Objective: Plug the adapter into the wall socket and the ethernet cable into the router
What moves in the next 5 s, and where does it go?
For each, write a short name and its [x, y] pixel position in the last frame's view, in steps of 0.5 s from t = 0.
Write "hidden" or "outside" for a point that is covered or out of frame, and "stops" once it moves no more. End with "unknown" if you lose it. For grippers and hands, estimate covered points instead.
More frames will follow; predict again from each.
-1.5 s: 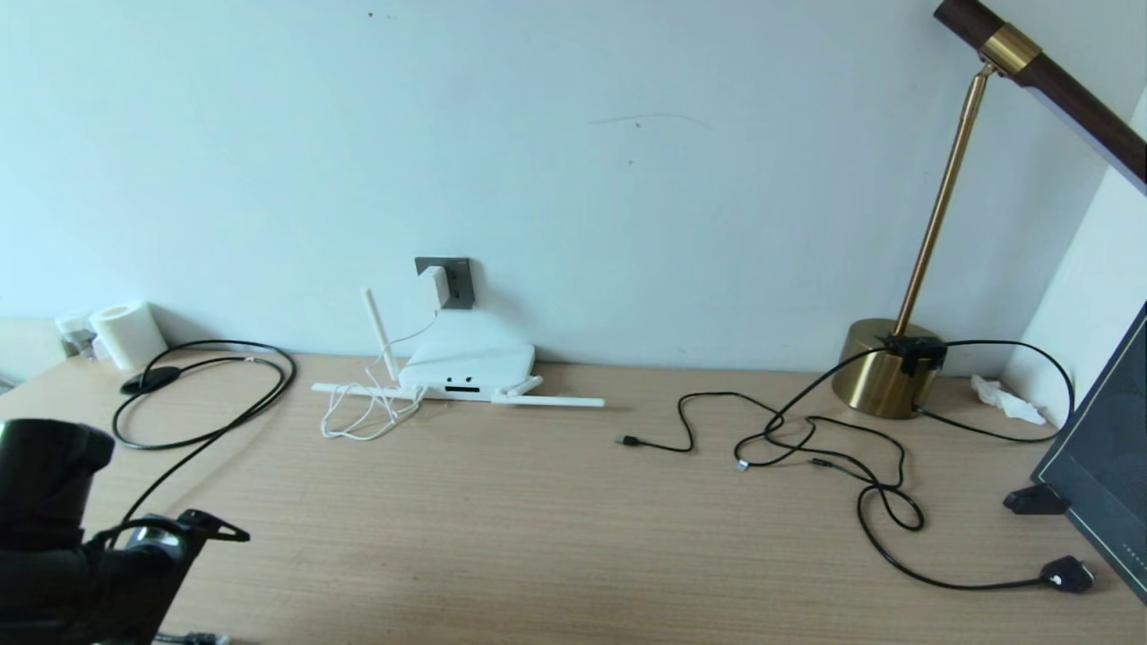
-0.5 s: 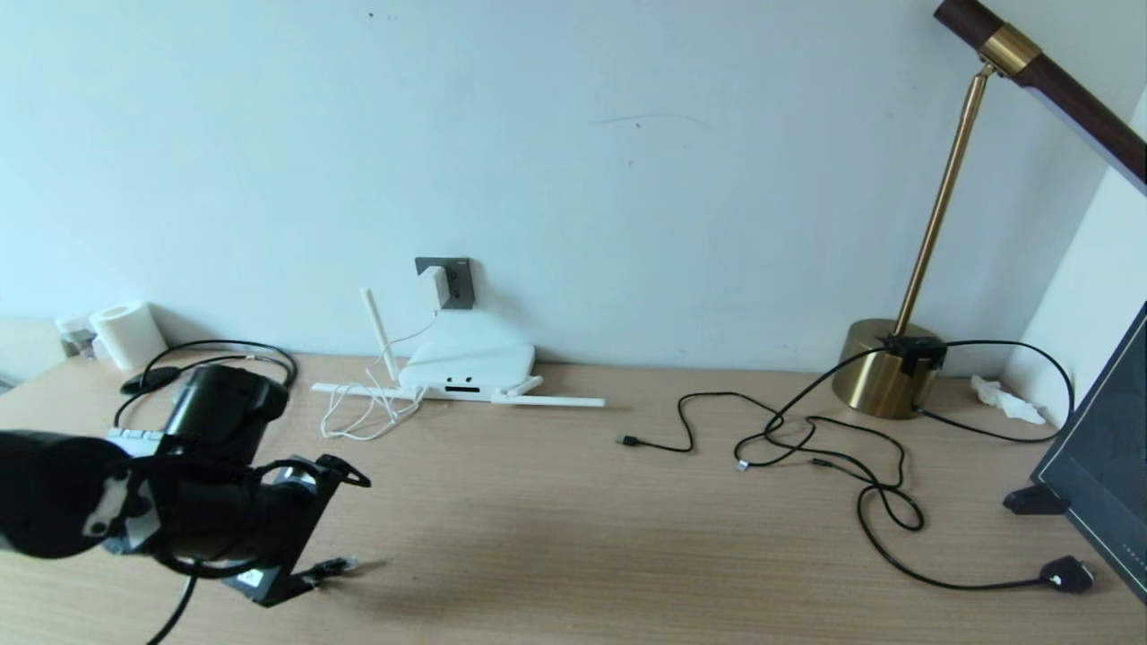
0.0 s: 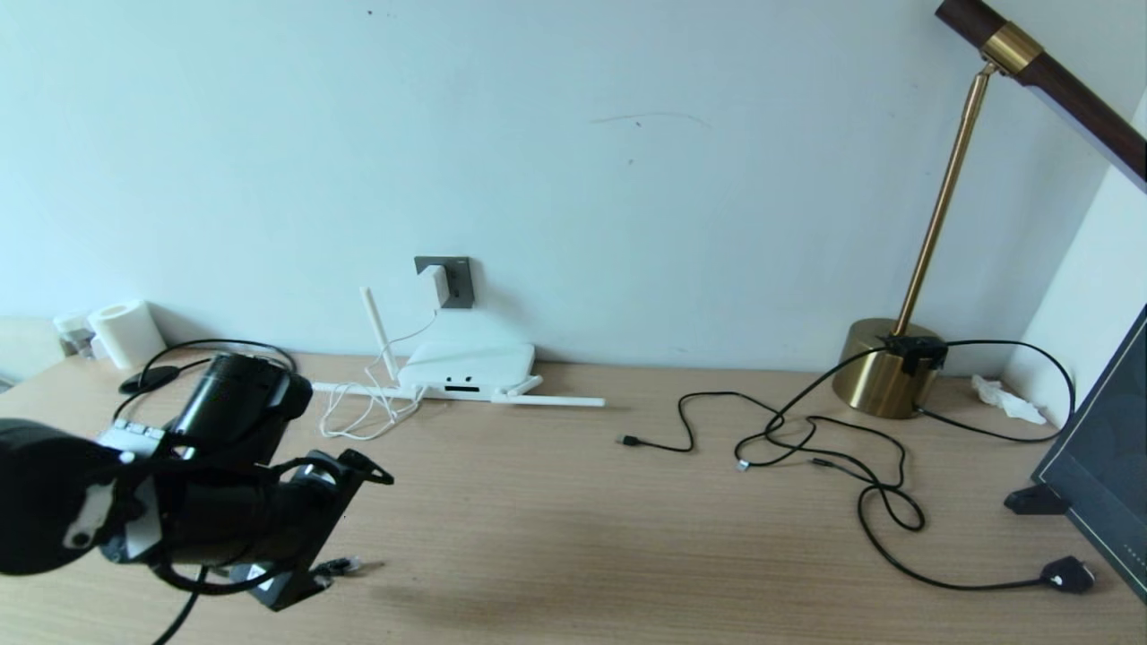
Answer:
robot's left gripper: [332, 522] [244, 489] [176, 506] [214, 490] [203, 533] [210, 553] [261, 535] [299, 538] [309, 541] [311, 547] [315, 560]

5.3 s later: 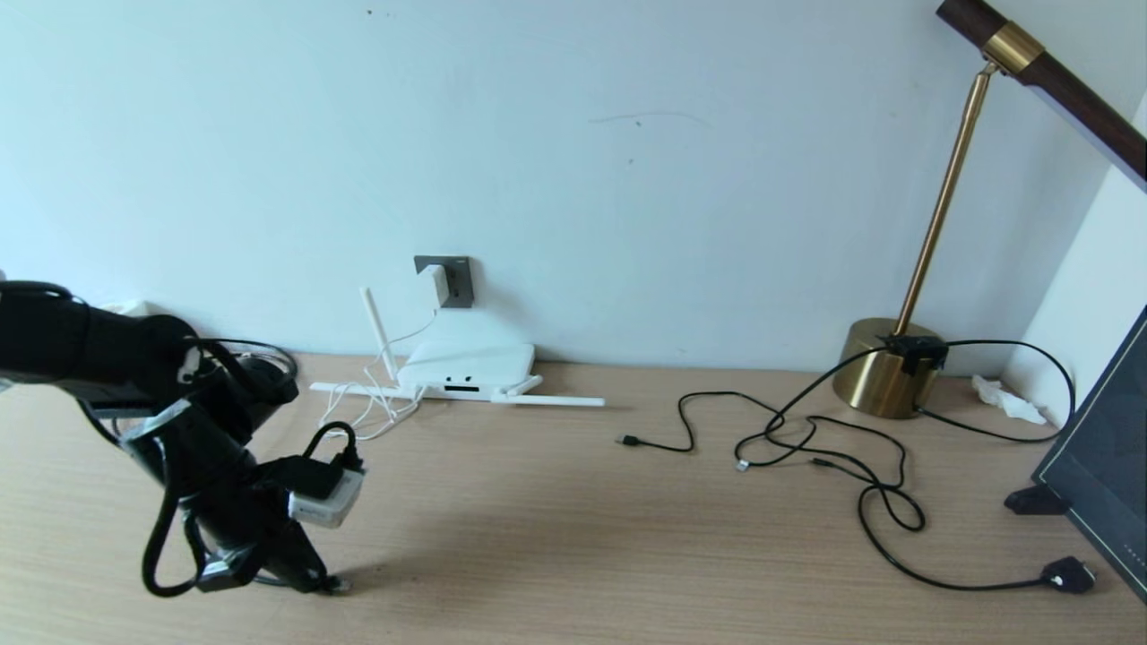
black ethernet cable: [217, 437] [208, 454] [202, 480] [221, 428] [266, 393] [293, 384] [311, 382] [329, 380] [344, 374] stops
robot's left gripper: [301, 572] [220, 635] outside [293, 464] [409, 326] [525, 335] [538, 341] [560, 350] [589, 330] stops
robot's right gripper: outside outside outside outside [991, 357] [773, 335] [721, 358] [701, 354] [670, 344] stops

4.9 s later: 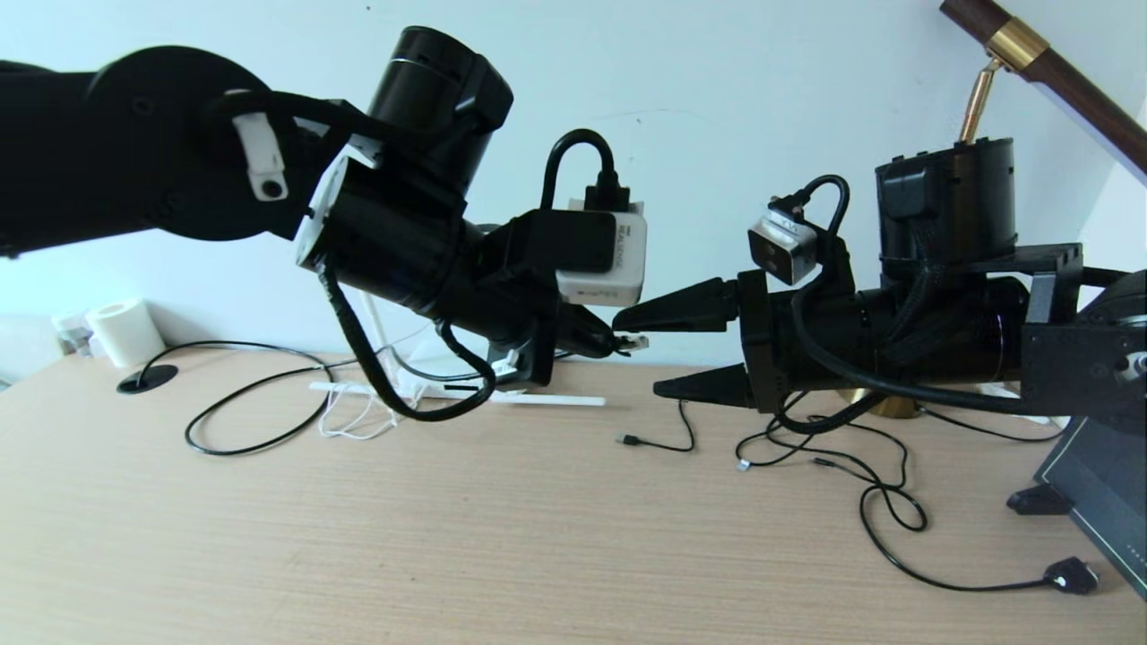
robot's left gripper: [589, 330] [590, 332] [596, 334] [604, 340] [595, 339] [578, 345] [577, 343] [584, 341] [586, 347] [563, 350] [497, 291]
robot's right gripper: [670, 348] [671, 343] [668, 349] [660, 348] [663, 348] [666, 351] [667, 351] [665, 353] [665, 355] [673, 336] [666, 299]

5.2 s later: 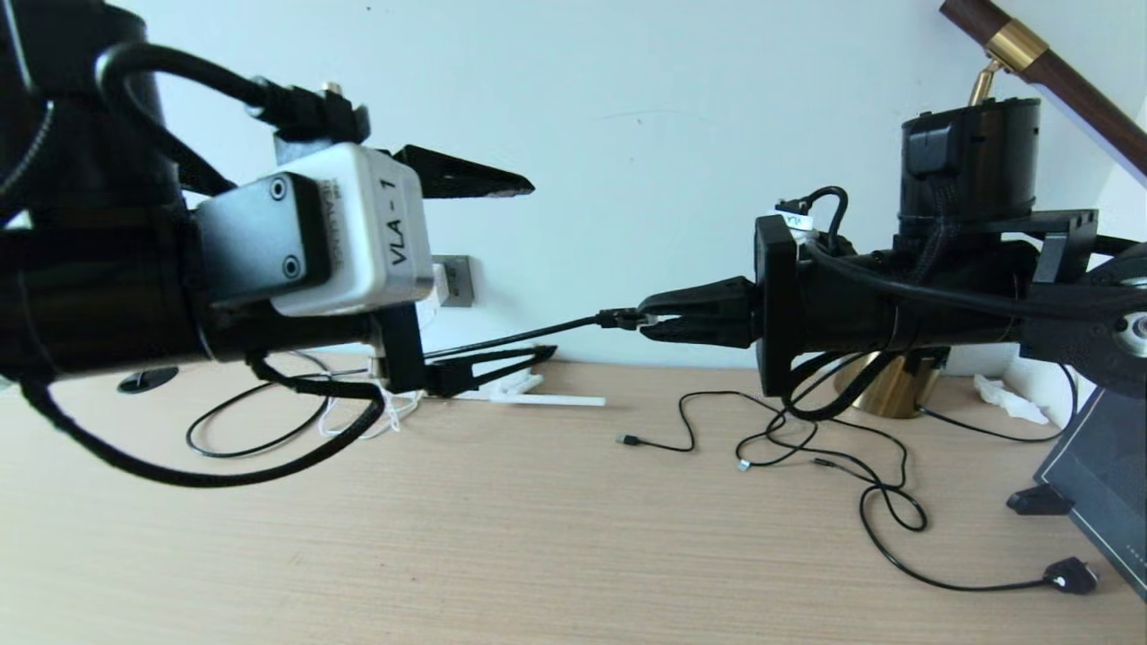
black ethernet cable: [348, 371] [354, 366] [348, 370] [340, 375] [337, 378] [334, 380] [331, 382] [329, 385] [327, 388] [323, 392] [320, 396]
robot's left gripper: [496, 268] [500, 317] [506, 334] [511, 323] [506, 319] [472, 348] [469, 352] [470, 354] [469, 361] stops
robot's right gripper: [681, 305] [696, 295] [674, 305] [640, 310] [631, 308] [624, 318] [617, 319] [609, 323] [602, 330] [599, 335] [587, 345]

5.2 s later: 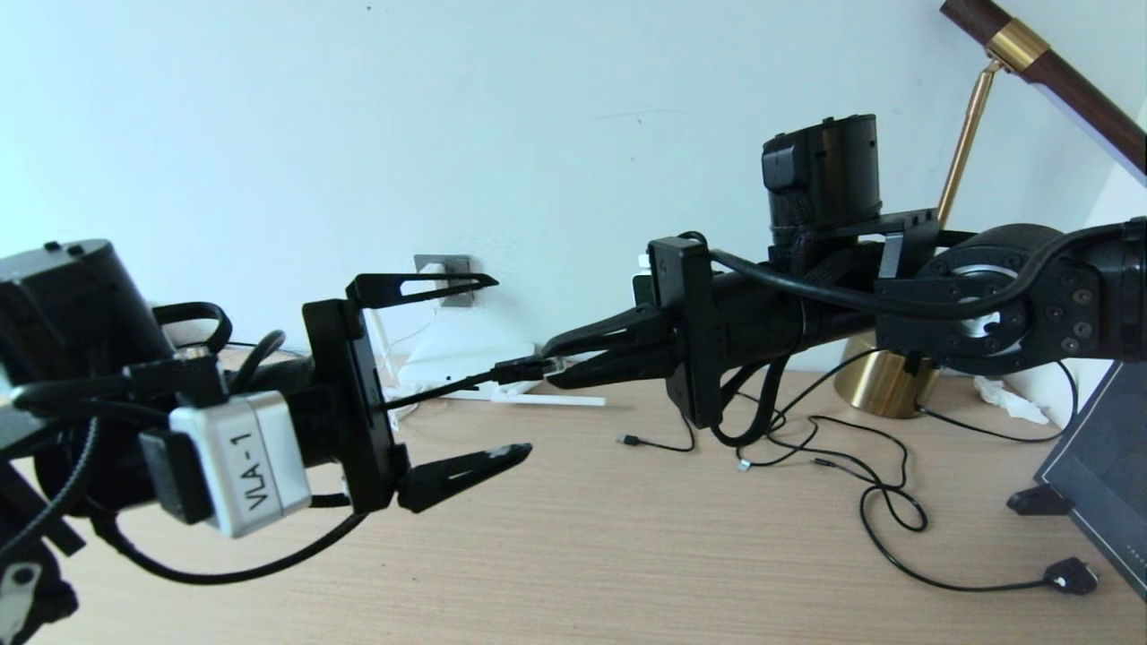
black ethernet cable: [319, 398] [319, 398] [319, 398] [316, 400] [304, 400] [270, 401] [256, 405] [257, 413] stops
robot's left gripper: [469, 374] [469, 376] [469, 376] [468, 380] [452, 383] [362, 360] [287, 373] [267, 432] [243, 431] [255, 427] [252, 444]
robot's right gripper: [587, 346] [587, 347] [581, 352] [577, 356] [624, 328] [858, 267] [1082, 336] [1073, 476] [1076, 534] [978, 576] [1028, 602]

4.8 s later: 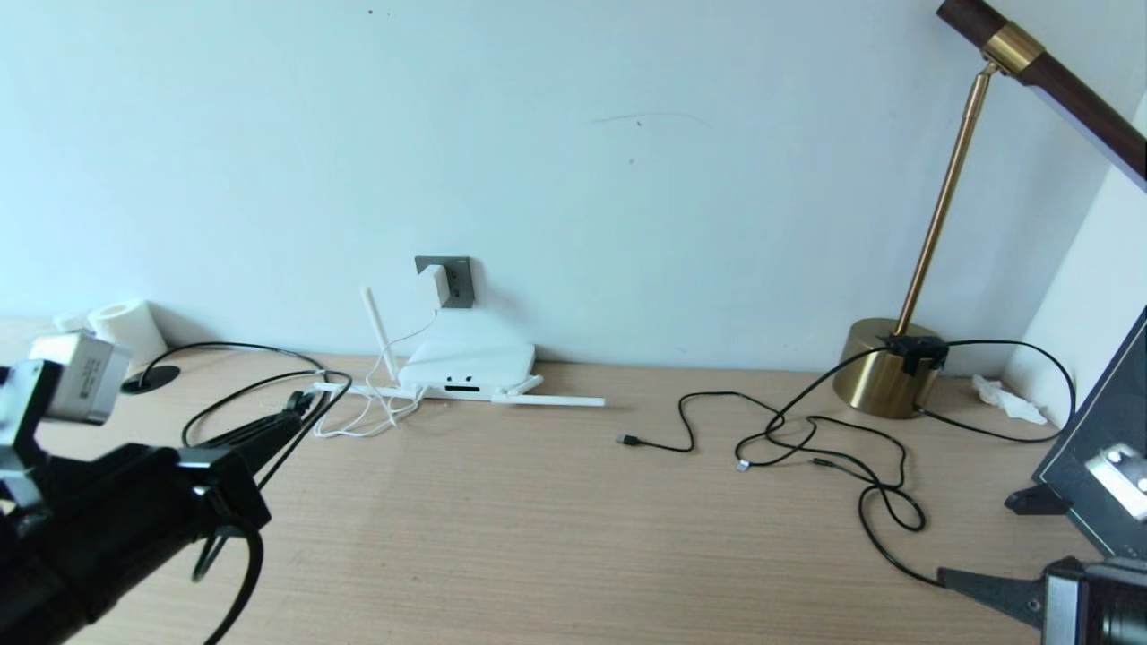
robot's left gripper: [250, 432] [244, 461] [225, 485] [233, 469] [252, 478] [307, 456] [367, 440] [396, 440] [405, 433] [410, 426] [415, 421]
robot's right gripper: [975, 575] [1084, 627] outside [866, 512] outside stops

